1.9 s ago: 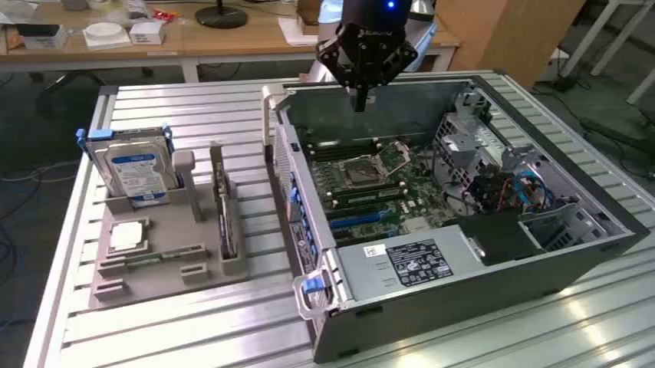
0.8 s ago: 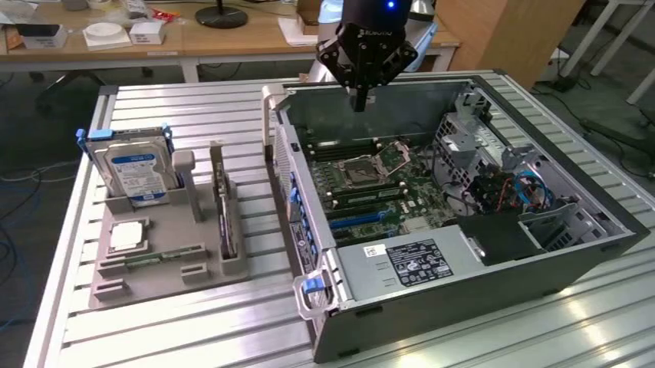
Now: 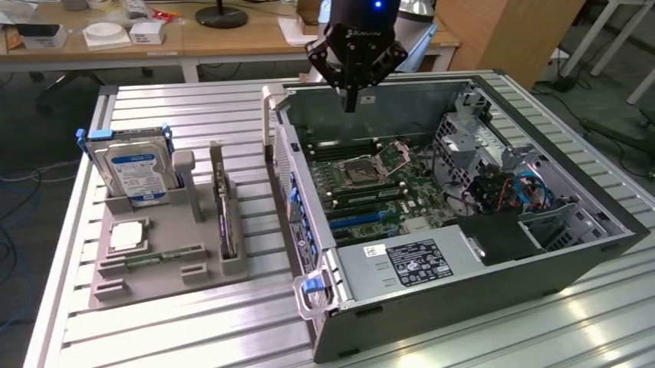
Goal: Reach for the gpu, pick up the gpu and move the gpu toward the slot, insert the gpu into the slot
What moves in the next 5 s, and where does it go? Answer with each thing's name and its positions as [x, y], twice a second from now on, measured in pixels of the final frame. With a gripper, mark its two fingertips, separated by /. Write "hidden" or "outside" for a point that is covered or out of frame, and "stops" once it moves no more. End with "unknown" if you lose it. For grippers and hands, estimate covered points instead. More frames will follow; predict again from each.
gripper: [347, 110]/[347, 110] [341, 111]/[341, 111] [336, 111]/[336, 111] [332, 112]/[331, 112] [328, 112]/[328, 112] [324, 113]/[324, 113] [317, 113]/[317, 113] [308, 114]/[308, 114] [299, 115]/[299, 115] [290, 116]/[290, 116] [280, 117]/[280, 117]

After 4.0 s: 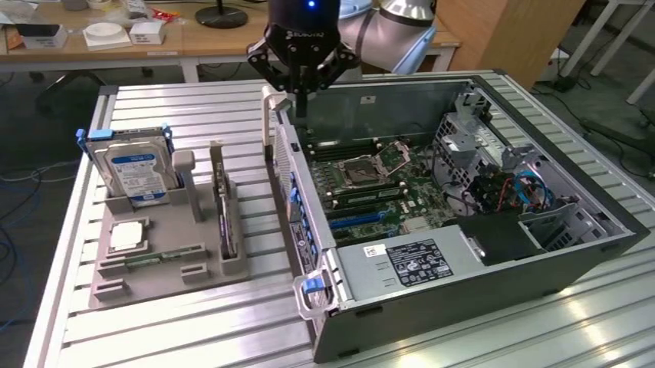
gripper: [299, 115]/[299, 115] [290, 116]/[290, 116] [280, 117]/[280, 117] [271, 118]/[271, 118] [261, 119]/[261, 119] [252, 120]/[252, 120] [242, 121]/[242, 121] [232, 123]/[232, 123] [222, 124]/[221, 124] [211, 125]/[211, 125] [202, 126]/[202, 126]

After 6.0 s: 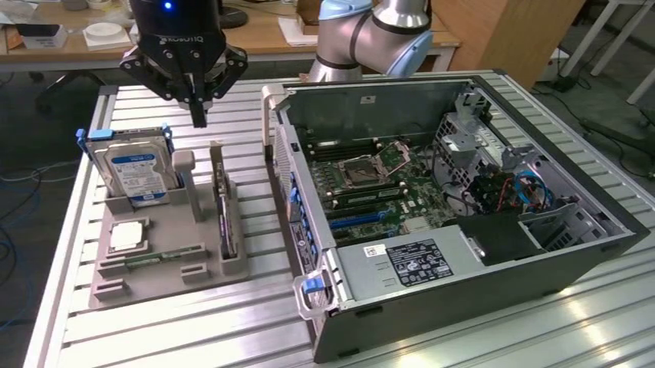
gripper: [201, 126]/[201, 126] [201, 126]/[201, 126] [208, 126]/[195, 126] [217, 124]/[185, 126] [221, 123]/[179, 125] [222, 125]/[176, 128] [223, 132]/[178, 136] [224, 141]/[179, 146] [225, 146]/[181, 151] [227, 151]/[184, 156] [229, 157]/[186, 162]

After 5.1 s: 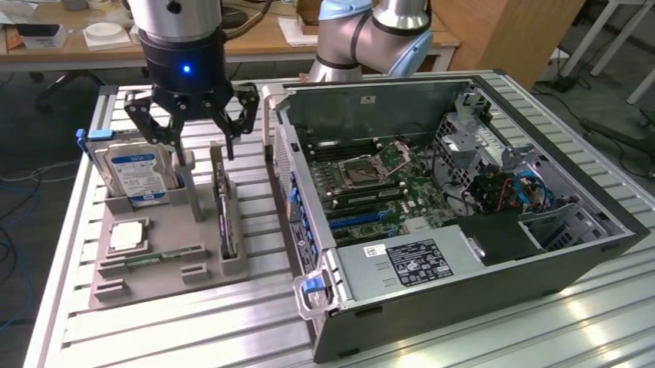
gripper: [229, 158]/[186, 163] [230, 163]/[188, 168] [231, 168]/[189, 173] [231, 172]/[190, 178] [232, 177]/[192, 183] [233, 186]/[193, 192] [234, 190]/[194, 197] [235, 195]/[195, 201] [235, 200]/[197, 206] [236, 203]/[198, 210] [237, 206]/[199, 212]

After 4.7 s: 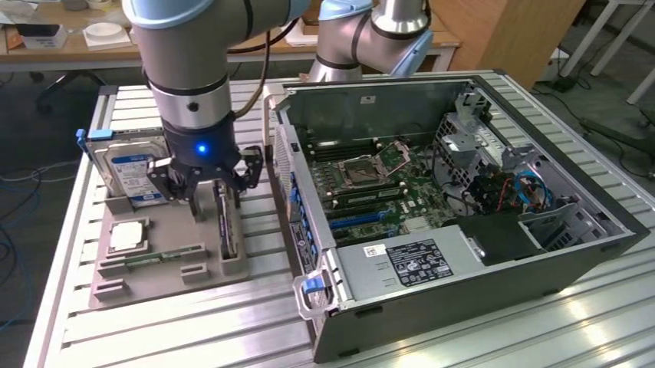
gripper: [236, 205]/[198, 211] [237, 207]/[199, 213] [238, 210]/[200, 216] [238, 214]/[202, 219] [238, 214]/[202, 219] [238, 214]/[202, 220] [236, 215]/[205, 220] [233, 216]/[208, 220] [235, 216]/[209, 220] [233, 217]/[213, 220] [231, 217]/[215, 219]

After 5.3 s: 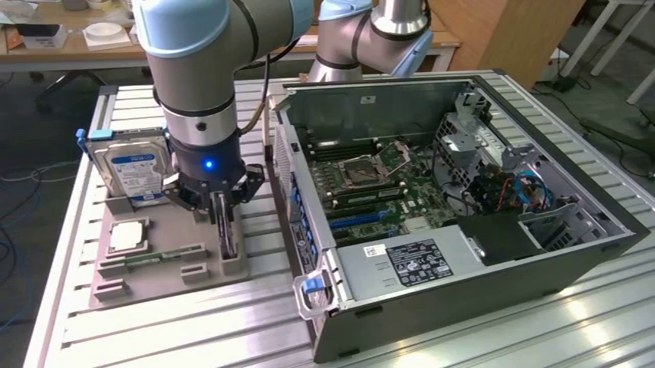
graphics card: [223, 209] [222, 209] [221, 210] [221, 210] [221, 209] [221, 207] [221, 204] [220, 199] [219, 192] [218, 184] [216, 175]
gripper: [231, 217]/[215, 219] [230, 217]/[216, 219] [228, 218]/[218, 219] [228, 218]/[218, 219] [229, 217]/[218, 219] [228, 214]/[217, 215] [228, 211]/[217, 212] [228, 205]/[216, 207] [227, 201]/[216, 203] [227, 196]/[215, 197] [225, 187]/[214, 188]

